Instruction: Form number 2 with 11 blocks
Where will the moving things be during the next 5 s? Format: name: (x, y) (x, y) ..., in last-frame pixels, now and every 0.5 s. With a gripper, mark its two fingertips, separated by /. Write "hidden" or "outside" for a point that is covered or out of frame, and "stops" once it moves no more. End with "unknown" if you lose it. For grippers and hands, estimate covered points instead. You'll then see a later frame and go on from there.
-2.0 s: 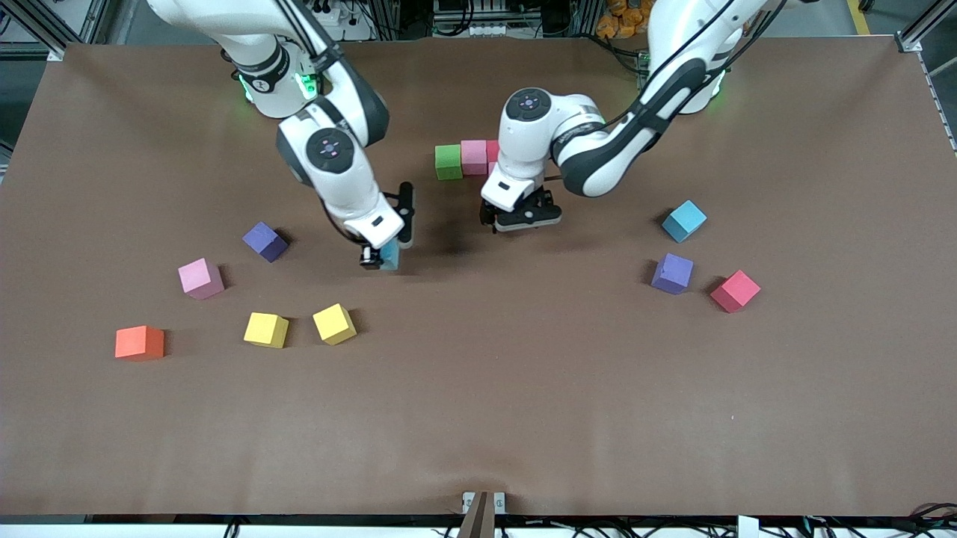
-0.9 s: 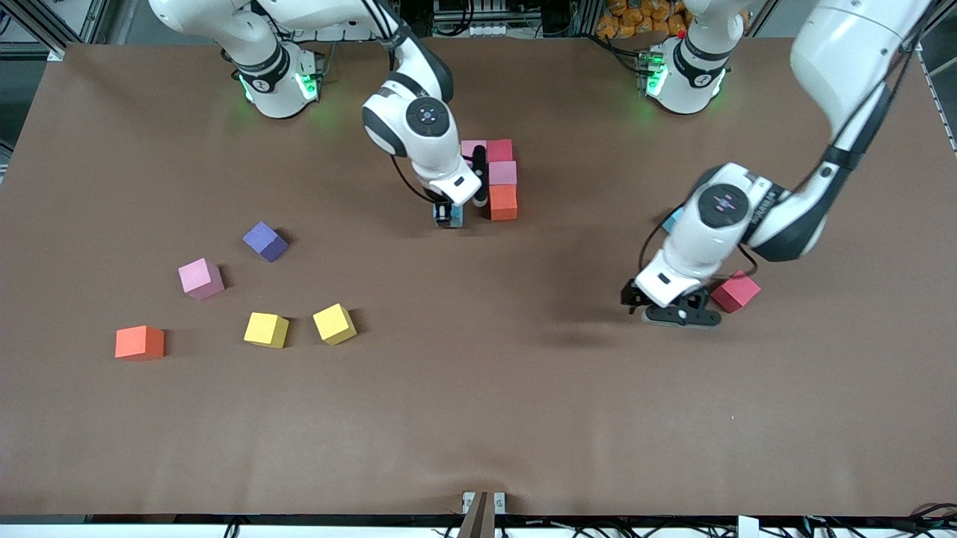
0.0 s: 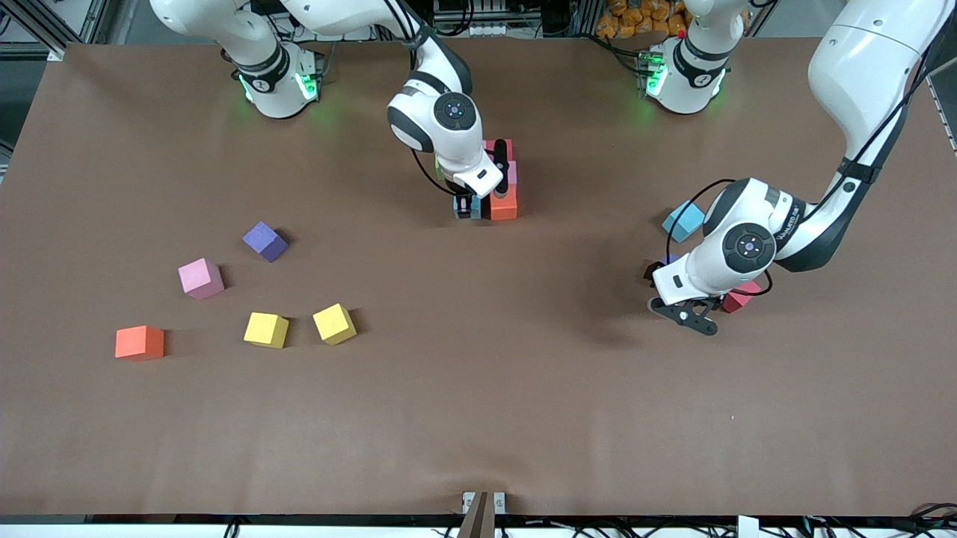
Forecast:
purple block: (671, 273) (671, 273) (671, 273) (671, 273) (671, 273) (671, 273) (664, 276) hidden (505, 206) (469, 183) (446, 183)
robot's left gripper: (655, 285)/(694, 302) (655, 280)/(693, 295) (655, 278)/(692, 291) (659, 269)/(696, 282) (662, 265)/(699, 277) (662, 264)/(691, 274) (656, 267)/(678, 274) (593, 249)/(616, 255) (502, 200)/(526, 202) (455, 169)/(478, 162) (430, 180)/(444, 163)
robot's right gripper: (465, 213)/(465, 194) (470, 214)/(470, 195) (473, 211)/(473, 192) (473, 211)/(473, 192) (473, 216)/(474, 183) (472, 216)/(473, 182) (443, 226)/(449, 190) (359, 277)/(370, 238) (269, 292)/(287, 255) (252, 272)/(276, 240) (249, 260)/(276, 231)

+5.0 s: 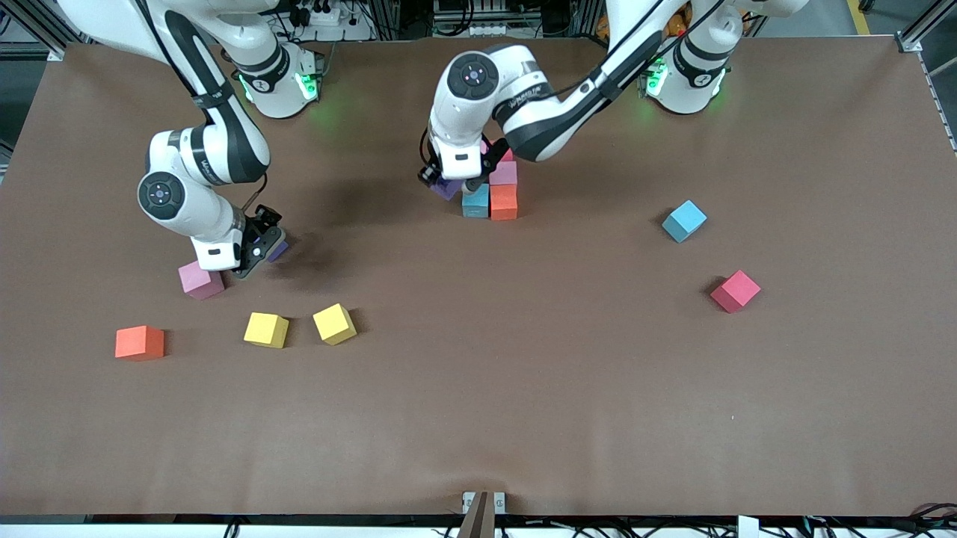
purple block: (446, 184) (440, 194) (434, 203) (441, 202) stops
purple block: (268, 244) (268, 244) (268, 244) (269, 244) (270, 245) (288, 259) (302, 263) (315, 265) (333, 267) (368, 263) (403, 259)
robot's left gripper: (430, 182)/(443, 164) (429, 198)/(433, 178) (424, 211)/(425, 191) (431, 208)/(433, 189) (438, 207)/(439, 188) (440, 208)/(441, 189) (441, 210)/(442, 189) (440, 217)/(442, 183) (436, 221)/(437, 187) (433, 216)/(436, 182) (480, 241)/(488, 204)
robot's right gripper: (250, 260)/(276, 230) (253, 254)/(278, 225) (252, 252)/(277, 225) (257, 248)/(274, 229) (258, 249)/(273, 232) (272, 264)/(288, 248) (292, 267)/(310, 253) (307, 266)/(327, 255) (321, 262)/(343, 255) (359, 253)/(381, 249) (387, 250)/(409, 248)

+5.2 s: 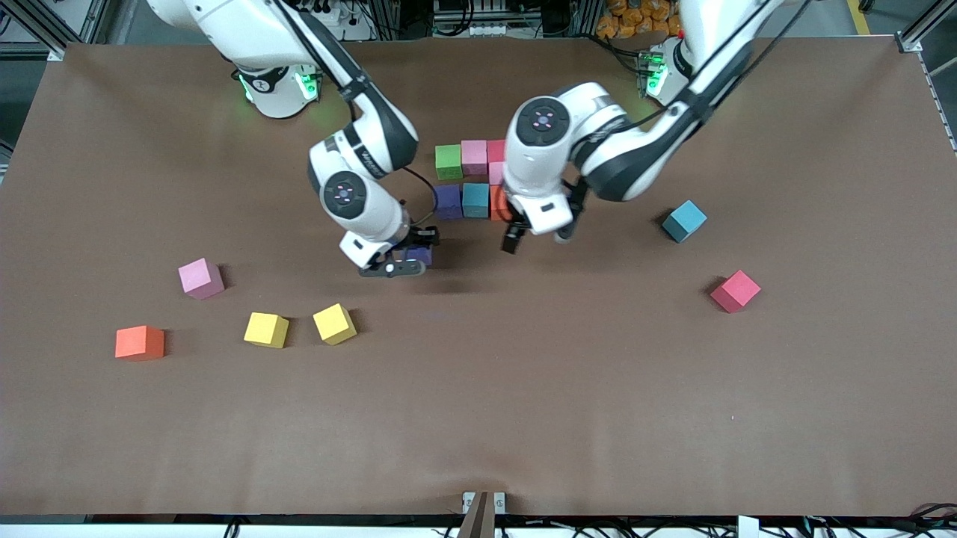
purple block: (417, 257) (438, 251) (444, 241) (449, 233) stops
teal block: (683, 221) (683, 221) (683, 221) (683, 221) (683, 221) (683, 221) (683, 222) (683, 222) (670, 228) (640, 242) (594, 249)
robot's left gripper: (516, 246)/(532, 209) (596, 245)/(629, 216) (649, 249)/(685, 225) (666, 252)/(702, 232) (673, 240)/(706, 218) (685, 234)/(717, 212) (677, 233)/(707, 211) (672, 230)/(699, 209) (678, 234)/(697, 222) (654, 251)/(676, 241) (567, 249)/(592, 239)
robot's right gripper: (407, 246)/(428, 245) (426, 243)/(447, 241) (437, 233)/(457, 230) (439, 228)/(459, 225) (440, 226)/(461, 223) (440, 226)/(460, 223) (440, 226)/(460, 223) (428, 228)/(463, 222) (428, 230)/(464, 225) (409, 241)/(447, 238) (342, 287)/(381, 277)

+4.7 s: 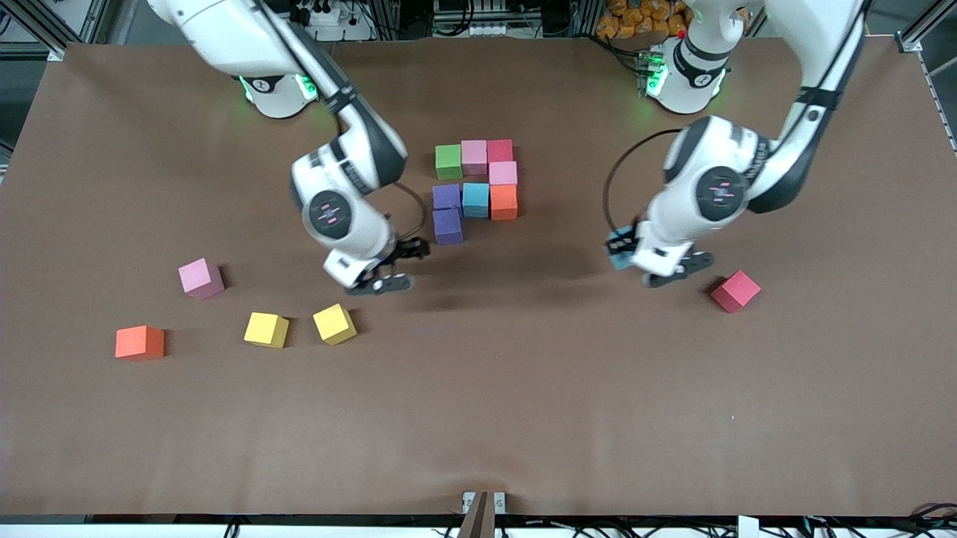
teal block: (625, 248) (566, 250) hidden hidden hidden hidden hidden hidden hidden hidden hidden
robot's left gripper: (616, 250)/(640, 240) (538, 251)/(562, 241) (506, 263)/(529, 252) (467, 259)/(491, 251) (451, 265)/(474, 255) (444, 262)/(467, 252) stops
robot's right gripper: (382, 259)/(421, 254) (319, 306)/(359, 291) (311, 332)/(347, 310) (314, 333)/(349, 313) (320, 327)/(342, 314) stops

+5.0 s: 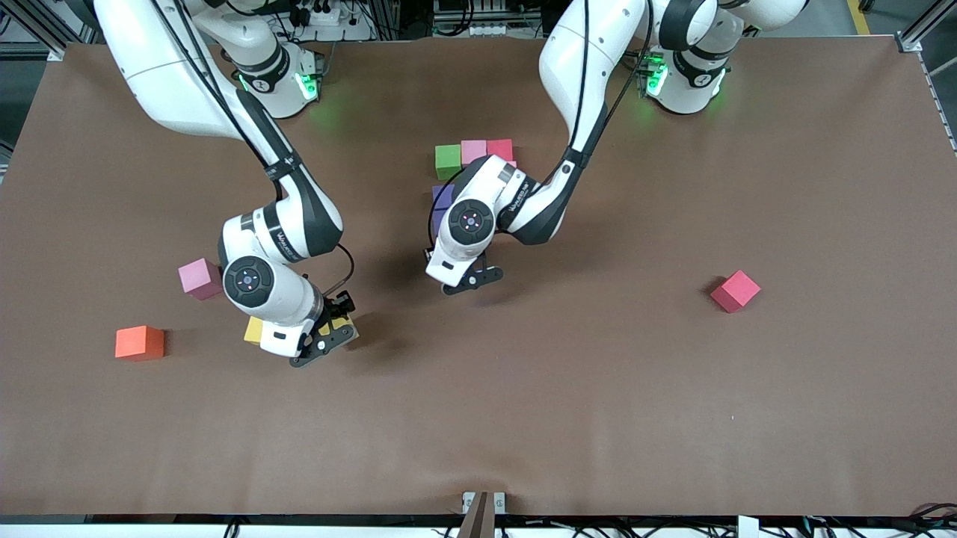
yellow block: (336, 326) (336, 326) (336, 326) (336, 326) (337, 321) (338, 316) (342, 310) (355, 304) (382, 291) (430, 270) (473, 252)
robot's left gripper: (442, 257)/(464, 250) (429, 260)/(456, 252) (419, 257)/(456, 249) (420, 258)/(457, 250) (418, 253)/(455, 247) (424, 253)/(461, 247) (431, 254)/(468, 247) (431, 252)/(470, 245) (490, 266)/(534, 256) (633, 282)/(680, 278) (683, 278)/(727, 281)
robot's right gripper: (322, 329)/(344, 317) (322, 329)/(344, 316) (322, 329)/(344, 316) (322, 329)/(343, 317) (322, 329)/(343, 317) (321, 320)/(343, 310) (322, 309)/(345, 300) (334, 302)/(358, 294) (371, 285)/(395, 280) (428, 250)/(453, 249) (468, 236)/(490, 243)

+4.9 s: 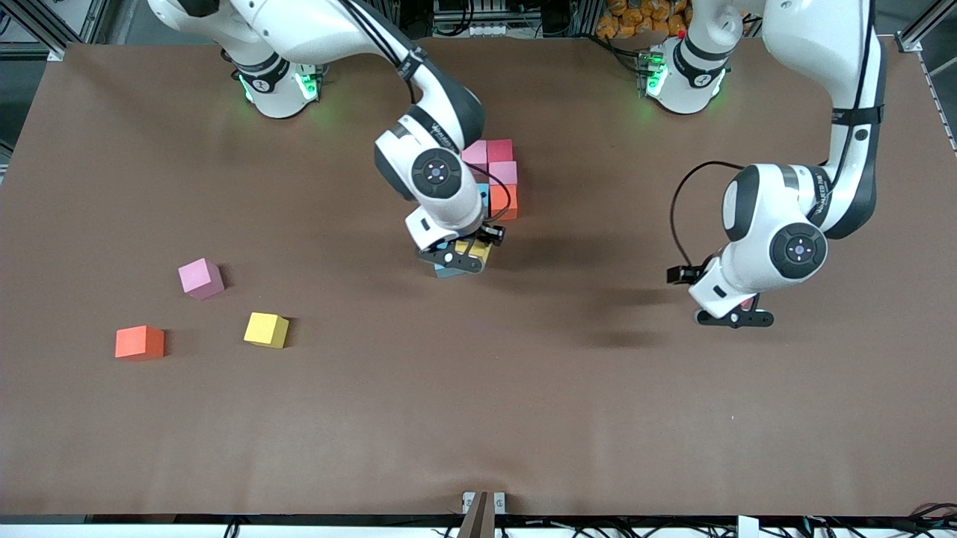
yellow block: (471, 253) (482, 250) (492, 247) (500, 246) (487, 254) (479, 259) stops
red block: (734, 291) (734, 291) (734, 291) (734, 291) (734, 291) (733, 292) (729, 293) (718, 291) (686, 279) (654, 271) (655, 260)
robot's left gripper: (677, 280)/(721, 281) (706, 275)/(748, 292) (720, 275)/(759, 297) (722, 278)/(758, 302) (731, 278)/(767, 302) (727, 277)/(762, 301) (729, 282)/(751, 298) (713, 278)/(736, 291) (679, 270)/(704, 272) (641, 271)/(665, 260) (631, 272)/(654, 257)
robot's right gripper: (463, 236)/(487, 242) (479, 241)/(495, 256) (495, 235)/(504, 255) (503, 231)/(511, 251) (490, 243)/(495, 263) (481, 247)/(486, 268) (481, 247)/(486, 268) (481, 247)/(486, 267) (481, 246)/(486, 266) (481, 243)/(486, 264) (474, 230)/(483, 264)

